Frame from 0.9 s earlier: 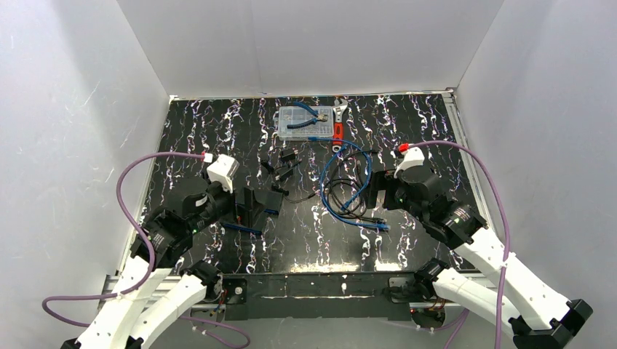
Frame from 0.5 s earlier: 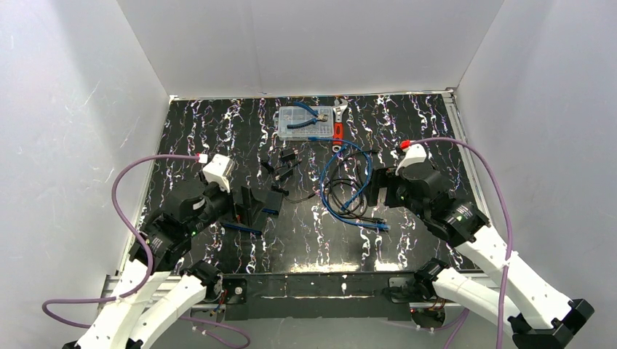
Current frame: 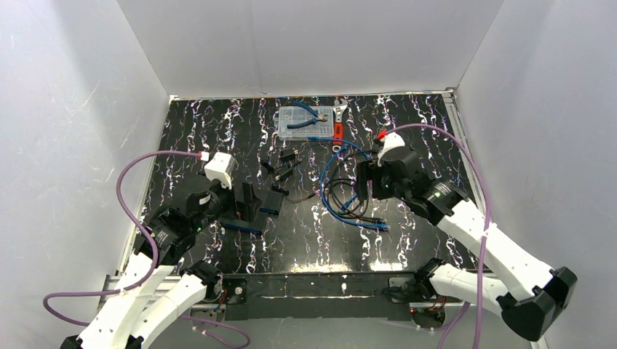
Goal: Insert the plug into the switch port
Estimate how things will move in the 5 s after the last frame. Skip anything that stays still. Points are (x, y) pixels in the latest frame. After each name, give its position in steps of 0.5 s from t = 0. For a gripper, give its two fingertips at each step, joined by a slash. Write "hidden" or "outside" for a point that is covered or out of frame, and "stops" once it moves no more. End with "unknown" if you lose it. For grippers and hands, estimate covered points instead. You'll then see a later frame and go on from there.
black plug with short cable: (292, 195) (292, 195) (292, 195) (292, 195) (292, 195) (292, 195) (292, 195) (291, 197) (296, 207) (307, 209) (309, 203)
robot's left gripper: (234, 191)/(262, 200) (224, 192)/(253, 199) (221, 193)/(250, 199) (220, 194)/(250, 199) (220, 194)/(250, 199) (221, 194)/(250, 199) (221, 194)/(250, 199) (221, 194)/(250, 199) (222, 194)/(251, 200) (244, 198)/(268, 209) (265, 206)/(282, 220)
robot's right gripper: (354, 186)/(379, 182) (331, 186)/(350, 183) (297, 180)/(316, 177) (279, 181)/(297, 178) (271, 180)/(286, 177) (266, 183)/(280, 180) (266, 186)/(279, 183) (275, 186)/(279, 185) (285, 189)/(285, 189) (301, 191)/(301, 191) (300, 182)/(301, 182)

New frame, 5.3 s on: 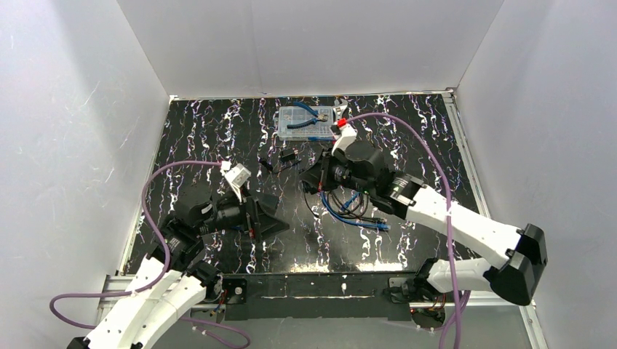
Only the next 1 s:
black plug with short cable: (309, 199) (302, 196) (295, 192)
robot's left gripper: (276, 209)/(289, 224) (289, 208)/(294, 225) (294, 206)/(295, 225)
robot's right gripper: (301, 174)/(301, 174) (296, 175)/(296, 175) (283, 166)/(284, 166)

